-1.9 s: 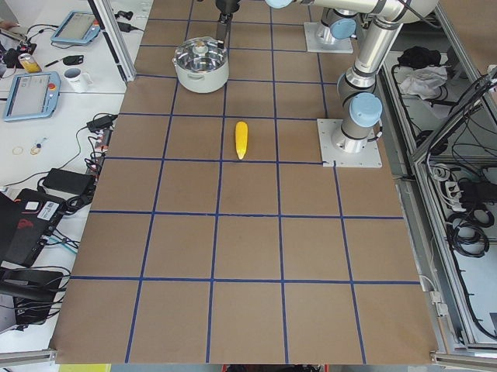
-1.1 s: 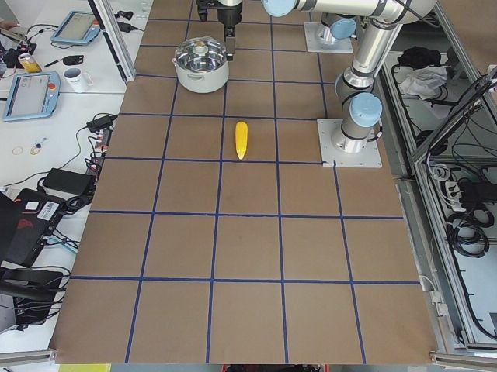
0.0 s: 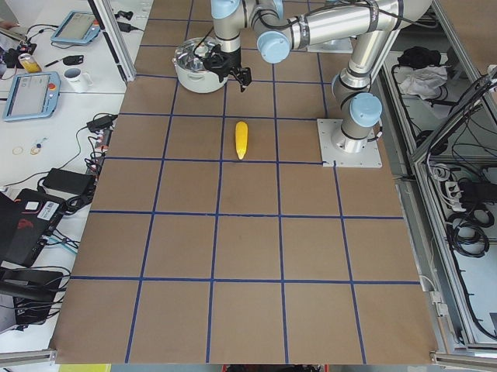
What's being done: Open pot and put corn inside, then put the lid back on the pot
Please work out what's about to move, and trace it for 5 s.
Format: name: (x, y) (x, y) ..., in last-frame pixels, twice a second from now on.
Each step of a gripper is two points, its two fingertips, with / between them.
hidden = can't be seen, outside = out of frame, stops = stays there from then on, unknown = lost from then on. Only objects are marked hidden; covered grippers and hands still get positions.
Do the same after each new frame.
robot's left gripper: (243, 94)/(222, 87) (241, 112)/(220, 108) (240, 124)/(219, 121) (239, 135)/(219, 133) (242, 138)/(222, 136) (244, 137)/(224, 137) (247, 133)/(228, 134) (249, 134)/(230, 135) (247, 135)/(232, 136) (243, 135)/(234, 135) (244, 129)/(237, 129)
robot's right gripper: outside (211, 6)/outside (203, 39)/(208, 28) (199, 50)/(204, 39) (199, 52)/(204, 41) (200, 51)/(202, 45) (199, 51)/(201, 45) (197, 51)/(201, 42) (194, 49)/(198, 42) stops

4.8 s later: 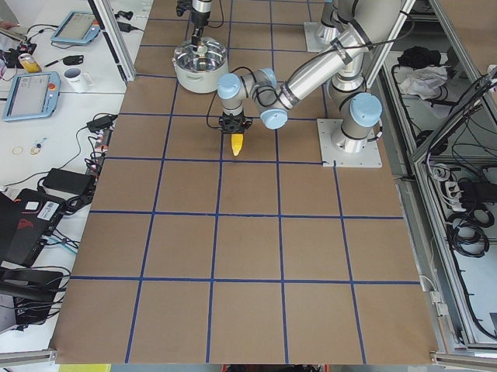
yellow corn cob: (237, 136) (236, 126) (236, 115) (226, 81) (205, 50) (198, 43) (194, 41) (196, 47) (197, 52) (200, 55) (203, 58)
glass pot lid: (200, 53) (204, 33) (210, 13) (236, 1) hidden hidden hidden hidden hidden hidden hidden
robot's left gripper: (242, 132)/(235, 132) (245, 123)/(238, 124) (240, 109)/(232, 109) (231, 77)/(223, 77) (210, 45)/(203, 43) (199, 33)/(192, 31) (199, 40)/(192, 37) (200, 44)/(194, 42) (201, 47)/(195, 45) (202, 47)/(196, 46) (205, 52)/(198, 50)
robot's right gripper: (195, 50)/(197, 44) (194, 44)/(197, 38) (205, 2)/outside outside stops

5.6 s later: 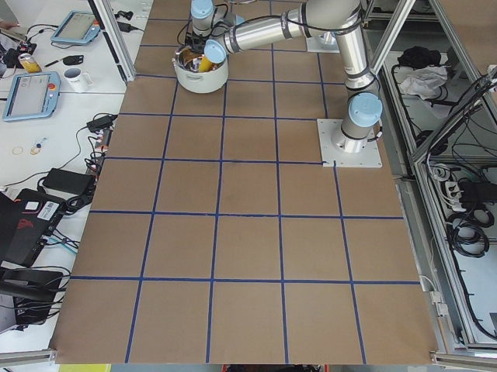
robot's left gripper: (212, 51)/(193, 48) (210, 46)/(192, 38) (205, 56)/(189, 42) (213, 73)/(201, 58) (229, 59)/(222, 44) (227, 53)/(223, 36) (225, 57)/(221, 40) (222, 60)/(219, 44) (224, 57)/(221, 41) stops
robot's right gripper: outside outside outside (203, 21)/(205, 16) (200, 43)/(202, 37) (197, 47)/(199, 41) (196, 49)/(199, 43) (197, 50)/(200, 44) (197, 50)/(199, 43) (193, 47)/(196, 41) (192, 46)/(194, 40)

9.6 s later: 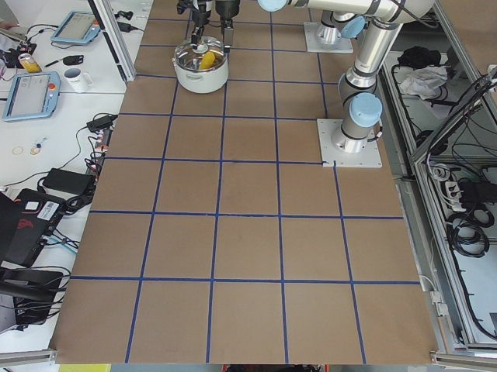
robot's right gripper: (194, 48)/(198, 42) (194, 49)/(197, 43) (194, 49)/(197, 43) (194, 50)/(197, 44) (195, 51)/(198, 44) (195, 41)/(200, 30) (219, 7)/outside outside outside outside outside

